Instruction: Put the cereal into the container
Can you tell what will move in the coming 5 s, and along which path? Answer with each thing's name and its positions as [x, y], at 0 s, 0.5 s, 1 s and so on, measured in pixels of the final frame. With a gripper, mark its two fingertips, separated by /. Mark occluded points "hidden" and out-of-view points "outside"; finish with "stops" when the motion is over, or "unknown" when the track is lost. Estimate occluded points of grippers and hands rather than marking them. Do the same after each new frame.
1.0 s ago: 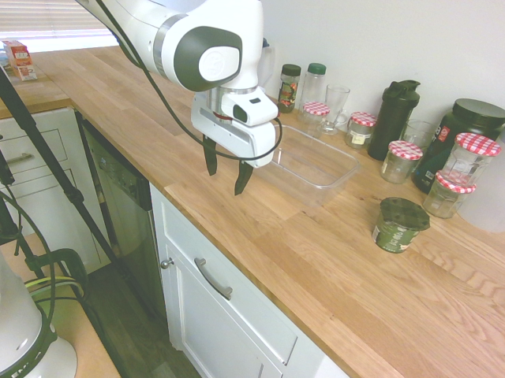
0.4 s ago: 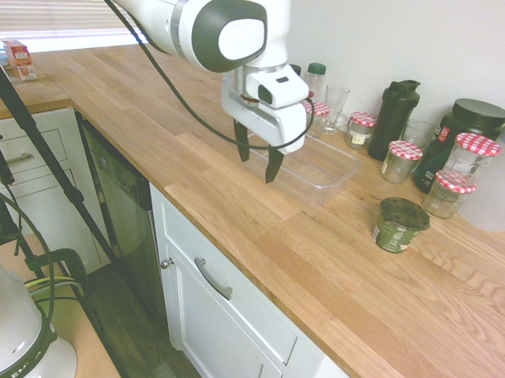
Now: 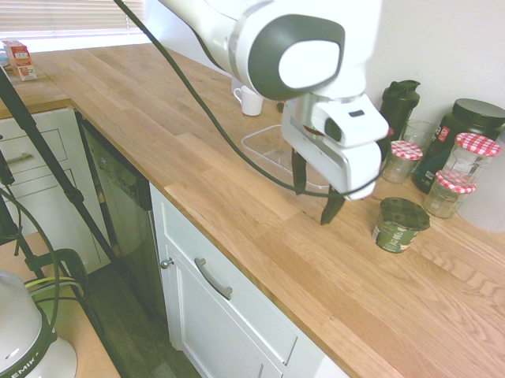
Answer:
green cereal cup: [400, 224] [400, 224] [400, 224] [400, 224] [399, 223] [403, 223] [393, 117] [309, 112] [298, 134] [297, 141] [298, 146]
gripper: [325, 219]/[300, 191] [358, 251]/[337, 221] [381, 248]/[362, 219] [396, 242]/[378, 214] [402, 245]/[385, 217] [406, 244]/[389, 217] [397, 134]/[377, 117] [311, 125]/[295, 115] [303, 149]/[289, 138] [302, 156]/[288, 145] [306, 161]/[291, 148]

